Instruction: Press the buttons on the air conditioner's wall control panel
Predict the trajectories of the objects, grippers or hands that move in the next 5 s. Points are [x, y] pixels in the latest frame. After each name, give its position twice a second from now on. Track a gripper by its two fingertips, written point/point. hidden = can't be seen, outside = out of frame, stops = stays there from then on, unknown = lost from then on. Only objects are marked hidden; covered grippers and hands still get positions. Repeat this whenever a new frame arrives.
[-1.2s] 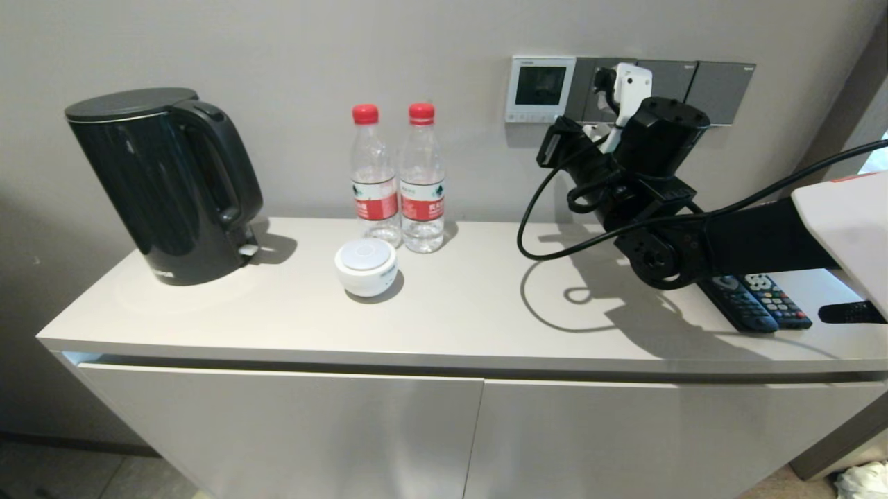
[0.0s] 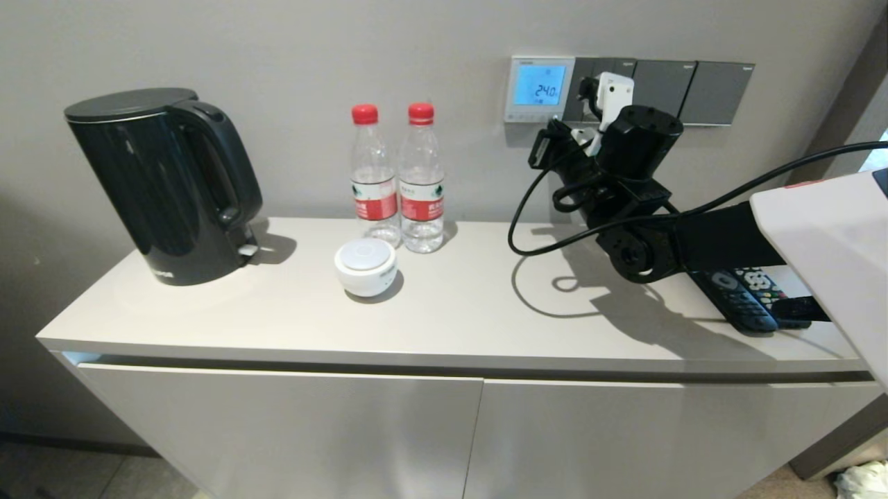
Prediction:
robot's right gripper: [555, 117]/[557, 117] [555, 117]/[557, 117] [555, 114]/[557, 115] [556, 114]/[559, 114] [554, 115]/[556, 115] [566, 109]/[569, 109] [639, 93]/[642, 93] [873, 152]/[877, 152] outside outside outside

